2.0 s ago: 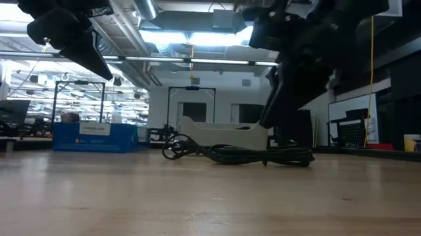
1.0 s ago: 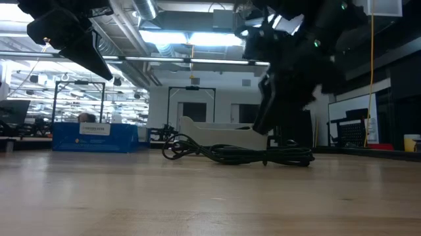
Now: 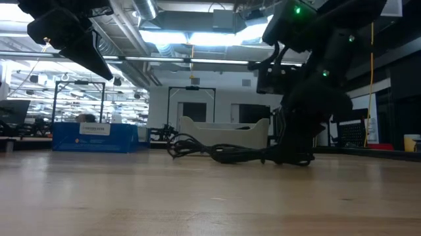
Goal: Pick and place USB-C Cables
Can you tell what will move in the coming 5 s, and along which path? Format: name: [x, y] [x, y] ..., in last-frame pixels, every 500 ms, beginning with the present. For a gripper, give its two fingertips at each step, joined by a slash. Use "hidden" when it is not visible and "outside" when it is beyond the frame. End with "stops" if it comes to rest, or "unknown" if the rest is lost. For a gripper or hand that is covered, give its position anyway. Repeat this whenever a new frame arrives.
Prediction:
thick black bundled cable: [262, 155] [249, 137] [237, 120] [238, 124] [241, 127] stops
black looped cable: [202, 147] [201, 148] [201, 149] [201, 149] [201, 149] [202, 149] [205, 149] [209, 149] [215, 133] [224, 106] [225, 107]
robot's right gripper: [276, 166]/[275, 165] [262, 122]/[261, 121] [238, 114]/[238, 113] [233, 117]/[234, 114] [208, 81]/[209, 84] [203, 100]/[203, 101] [196, 141]/[197, 140] [209, 163]/[210, 161] [217, 115]/[217, 115] [228, 94]/[228, 93] [225, 106]/[226, 104]

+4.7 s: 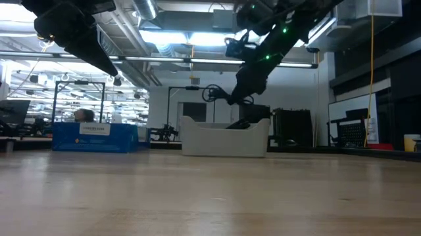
black looped cable: [227, 96] [224, 114] [222, 126] stops
robot's left gripper: [118, 74]/[118, 74] [118, 74]/[118, 74] [115, 75]/[115, 75] [120, 70]/[120, 70] [137, 50]/[137, 50] [122, 63]/[122, 63] [110, 65]/[110, 65] [103, 56]/[103, 56] stops
robot's right gripper: [228, 104]/[228, 103] [225, 106]/[226, 104] [260, 91]/[260, 93] [322, 32]/[318, 43] outside/[353, 2] outside/[354, 21] [373, 10]/[349, 26] [364, 35]/[346, 46] [383, 24]/[362, 37] [397, 36]/[370, 47] outside/[386, 45]

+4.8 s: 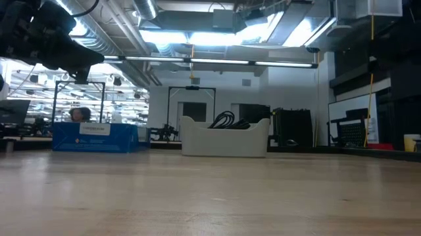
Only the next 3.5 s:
robot's right gripper: [391, 40]/[366, 49] [399, 40]/[370, 50] [370, 43]/[349, 53] stops

